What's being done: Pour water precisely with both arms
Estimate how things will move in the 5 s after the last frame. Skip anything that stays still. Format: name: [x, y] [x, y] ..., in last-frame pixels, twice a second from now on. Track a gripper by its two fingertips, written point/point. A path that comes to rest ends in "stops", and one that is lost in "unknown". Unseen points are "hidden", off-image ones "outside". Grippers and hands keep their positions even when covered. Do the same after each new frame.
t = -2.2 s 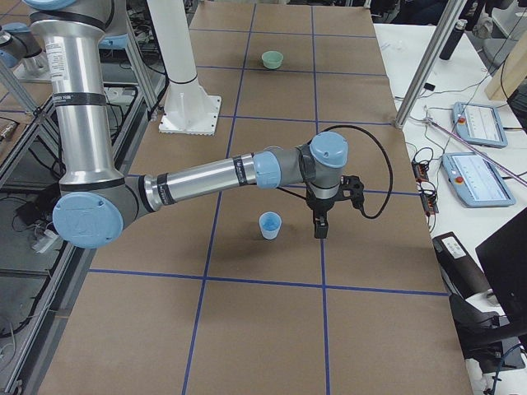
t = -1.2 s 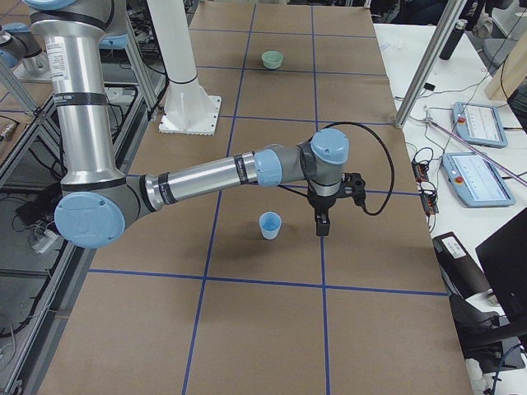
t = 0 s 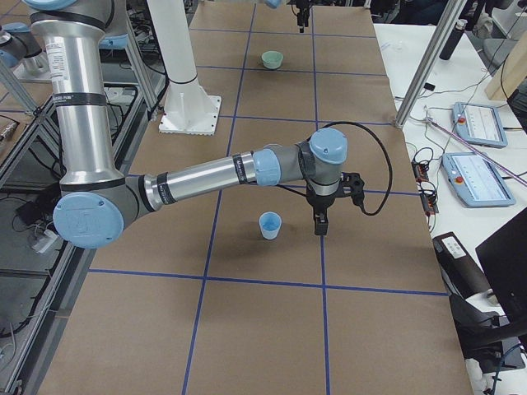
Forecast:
light green bowl: [273, 60] [273, 60] [273, 60] [273, 60] [273, 61] [277, 64] [290, 75] [299, 94] [301, 105] [301, 113] [301, 117]
robot's left gripper: [305, 28]/[300, 33] [290, 40]/[285, 46] [280, 47]/[274, 54] [276, 53]/[274, 55] [272, 55]/[271, 55] [279, 57]/[279, 57] [294, 69]/[294, 69] [301, 86]/[301, 86] [302, 105]/[302, 105] [302, 107]/[302, 109] [307, 89]/[305, 98]

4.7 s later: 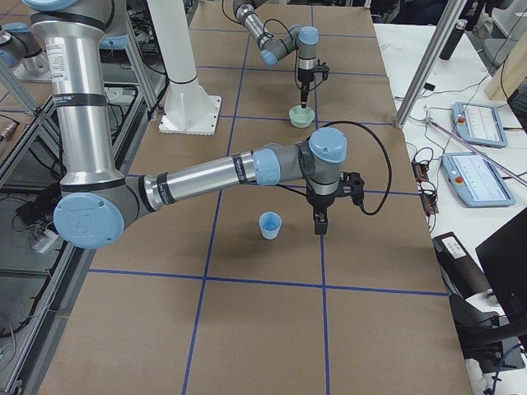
robot's left gripper: [303, 103]/[302, 108] [309, 73]/[307, 82] [322, 35]/[317, 44] [324, 6]/[319, 14] outside/[314, 3] stops
robot's right gripper: [315, 206]/[318, 232] [316, 205]/[318, 231] [314, 185]/[313, 209] [302, 154]/[297, 176] [289, 141]/[279, 159] [277, 160]/[264, 174] [268, 180]/[252, 192] [270, 195]/[253, 207] [272, 208]/[254, 219] [274, 220]/[254, 230] [280, 224]/[260, 234]

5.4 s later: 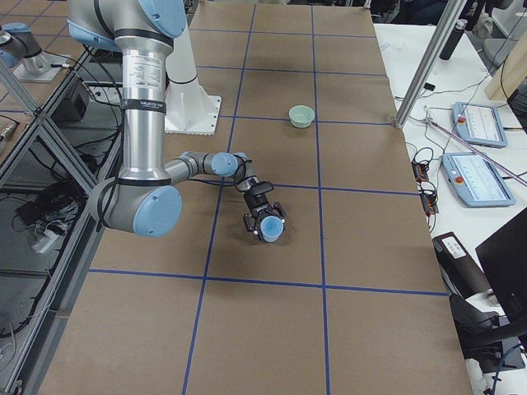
light blue cup: [271, 228] [279, 226] [287, 225] [295, 223] [311, 211] [324, 196] [328, 175] [331, 155] [319, 141] [309, 131] [305, 126]
robot's right gripper: [283, 232]/[262, 241] [283, 238]/[265, 245] [290, 238]/[274, 245] [305, 229]/[290, 237] [320, 216]/[309, 226] [331, 200]/[327, 210] [337, 174]/[340, 183] [332, 153]/[341, 162] [314, 140]/[326, 147] [304, 126]/[317, 132] [297, 119]/[310, 125]

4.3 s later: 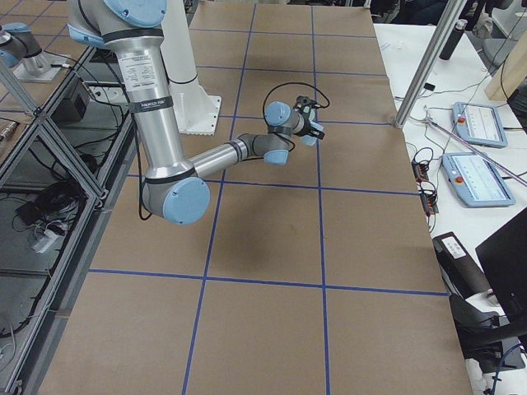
light blue cup: [311, 133] [307, 128] [302, 123] [298, 118] [296, 115] [295, 113] [295, 111] [294, 110] [297, 107] [302, 101] [309, 96]
robot's right gripper: [307, 131]/[321, 137] [299, 122]/[312, 127] [295, 116]/[308, 121] [292, 113]/[305, 118] [292, 112]/[304, 116] [291, 111]/[303, 115] [290, 109]/[303, 114] [290, 109]/[302, 114] [292, 107]/[304, 111] [298, 100]/[309, 107] [309, 93]/[317, 101]

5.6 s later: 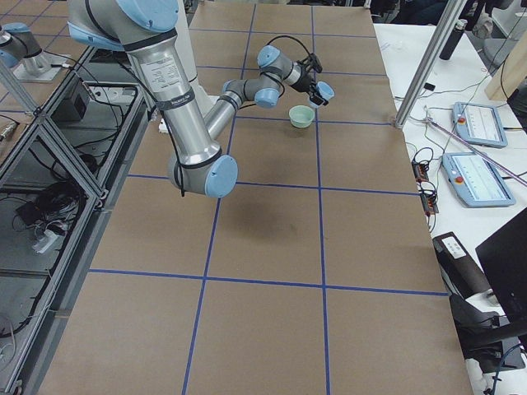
light blue cup: [321, 94] [322, 122] [323, 149] [313, 179] [304, 208] [301, 213] stops
robot's right gripper: [322, 94]/[327, 104] [330, 112]/[331, 123] [330, 146]/[327, 159] [321, 180]/[315, 193] [312, 209]/[305, 221] [310, 216]/[304, 228] [310, 209]/[301, 225] [307, 206]/[299, 223] [300, 206]/[292, 223] [293, 204]/[285, 222] [285, 200]/[278, 218]

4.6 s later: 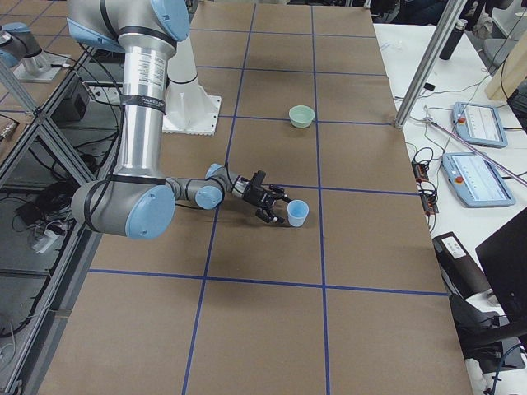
robot's left gripper: outside/[305, 4] outside/[305, 4] outside/[305, 4] outside/[312, 2] [322, 2]/[321, 7] [323, 19]/[322, 25] [313, 52]/[312, 59] [304, 79]/[304, 89] [306, 95]/[309, 104] [301, 101]/[304, 110] [299, 108]/[299, 111]
robot's right gripper: [292, 204]/[285, 221] [284, 199]/[277, 217] [281, 186]/[274, 204] [283, 180]/[277, 197] [292, 185]/[288, 202] [313, 201]/[316, 224] [333, 212]/[342, 236] [324, 231]/[333, 259] stops

